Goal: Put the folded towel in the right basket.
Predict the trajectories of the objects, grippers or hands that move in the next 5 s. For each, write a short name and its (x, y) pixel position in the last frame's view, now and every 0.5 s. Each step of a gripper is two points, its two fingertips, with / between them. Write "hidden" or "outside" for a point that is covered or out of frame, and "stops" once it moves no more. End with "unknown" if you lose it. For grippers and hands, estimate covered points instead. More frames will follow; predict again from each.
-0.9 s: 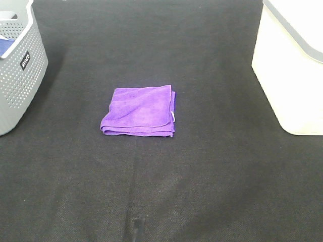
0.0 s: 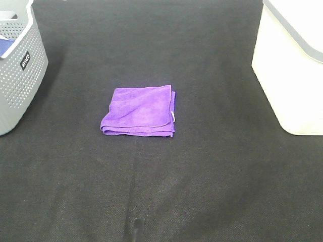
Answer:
black robot gripper: outside outside outside outside outside outside outside (259, 26)/(307, 43) (216, 57)/(256, 73) (169, 91)/(202, 105) (148, 95)/(177, 111)

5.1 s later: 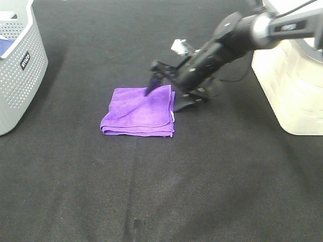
folded purple towel: (140, 111) (138, 111) (165, 88) (253, 21) (322, 19) hidden hidden hidden hidden hidden hidden
black robot gripper: (146, 95)/(175, 110) (139, 107)/(148, 107) (157, 72)/(165, 73) (226, 5)/(232, 6) outside outside outside outside outside outside outside

